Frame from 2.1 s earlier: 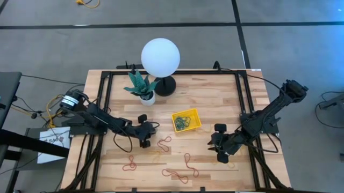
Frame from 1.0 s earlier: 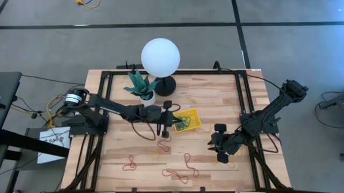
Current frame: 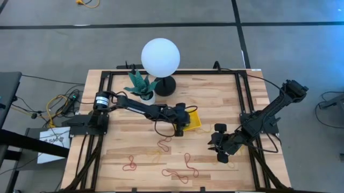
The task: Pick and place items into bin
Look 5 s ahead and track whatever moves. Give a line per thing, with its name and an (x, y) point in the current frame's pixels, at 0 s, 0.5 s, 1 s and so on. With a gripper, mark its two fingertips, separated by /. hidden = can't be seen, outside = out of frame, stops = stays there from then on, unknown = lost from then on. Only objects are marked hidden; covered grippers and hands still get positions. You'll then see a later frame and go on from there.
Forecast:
robot's left gripper: (189, 123)/(189, 123) (188, 121)/(188, 123) (192, 122)/(191, 125) (179, 118)/(177, 122) (157, 128)/(155, 132) (148, 124)/(148, 128) stops
robot's right gripper: (208, 148)/(208, 144) (211, 147)/(211, 143) (219, 143)/(221, 140) (220, 144)/(222, 140) (220, 142)/(221, 139) (220, 146)/(221, 142) (219, 144)/(219, 141) (211, 140)/(211, 140) (192, 121)/(192, 121) (190, 111)/(190, 111) (192, 118)/(192, 118)

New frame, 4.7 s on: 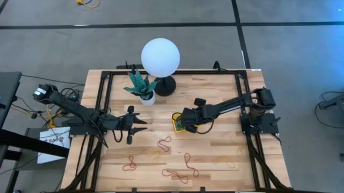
yellow rubber band: (204, 129) (204, 129) (204, 129) hidden (204, 129) (204, 129) (204, 129) (204, 129) (202, 131) (194, 131) (187, 122)
robot's right gripper: (192, 114)/(192, 114) (192, 118)/(192, 117) (195, 119)/(195, 115) (206, 119)/(206, 116) (212, 130)/(213, 127) (208, 133)/(208, 130) (207, 132)/(207, 130) (207, 132)/(207, 130) (205, 135)/(205, 135) (192, 128)/(192, 128) (186, 121)/(186, 121)

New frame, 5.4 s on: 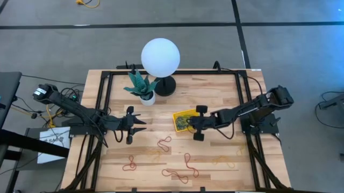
yellow rubber band: (239, 147) (239, 147) (239, 147) hidden hidden hidden hidden (222, 146) (210, 128) (193, 121) (188, 121)
robot's right gripper: (190, 124)/(190, 123) (187, 125)/(188, 122) (212, 136)/(212, 134) (241, 150)/(243, 148) (242, 150)/(242, 147) (243, 150)/(242, 148) (242, 148)/(242, 146) (224, 147)/(224, 147) (206, 124)/(206, 124) (192, 118)/(192, 118) (187, 123)/(188, 122)

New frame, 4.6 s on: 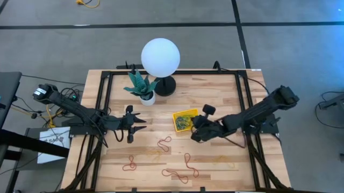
yellow rubber band: (155, 155) (155, 155) (155, 155) (155, 155) (155, 155) (155, 155) (155, 155) (155, 154) hidden hidden (187, 122)
robot's left gripper: (146, 122)/(147, 126) (146, 122)/(147, 126) (146, 126)/(146, 130) (149, 144)/(148, 147) (155, 147)/(155, 151) (156, 149)/(156, 153) (156, 148)/(156, 152) (155, 150)/(155, 152) (159, 151)/(159, 151) (175, 124)/(175, 124) (185, 117)/(185, 117)
robot's right gripper: (191, 118)/(191, 118) (187, 124)/(187, 123) (184, 121)/(185, 119) (185, 127)/(185, 125) (199, 136)/(199, 134) (200, 139)/(201, 137) (200, 139)/(201, 137) (198, 141)/(199, 138) (199, 141)/(199, 139) (201, 146)/(202, 144) (213, 150)/(214, 148)

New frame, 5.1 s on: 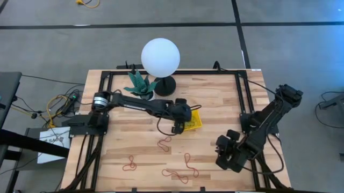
robot's left gripper: (185, 118)/(185, 118) (187, 121)/(187, 121) (186, 117)/(186, 119) (173, 113)/(172, 117) (155, 128)/(154, 132) (150, 128)/(149, 132) stops
robot's right gripper: (216, 150)/(216, 148) (216, 151)/(217, 149) (215, 151)/(216, 149) (211, 148)/(212, 146) (223, 160)/(224, 158) (223, 156)/(224, 154) (224, 158)/(225, 155) (224, 157)/(225, 154) (221, 157)/(221, 157) (198, 129)/(198, 129) (192, 115)/(192, 115)

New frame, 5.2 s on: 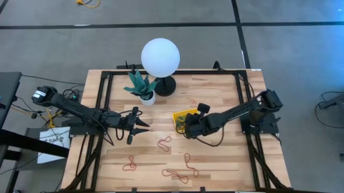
red rubber band: (164, 144) (164, 144) (164, 144) (164, 144) (164, 144) (164, 144) (164, 144) (164, 144) (164, 144) (165, 144) (174, 131)
robot's left gripper: (150, 127)/(149, 130) (149, 126)/(149, 129) (148, 127)/(149, 130) (161, 138)/(162, 141) (164, 138)/(164, 141) (162, 139)/(163, 142) (166, 137)/(166, 137) (163, 138)/(163, 141) (162, 135)/(162, 140) (162, 138)/(163, 140) (174, 129)/(174, 129)
robot's right gripper: (192, 117)/(192, 117) (192, 117)/(192, 116) (187, 119)/(188, 115) (184, 116)/(185, 113) (189, 122)/(190, 118) (190, 125)/(190, 121) (201, 123)/(202, 119) (202, 125)/(204, 121) (203, 126)/(204, 122) (202, 126)/(204, 122) (205, 128)/(207, 124)

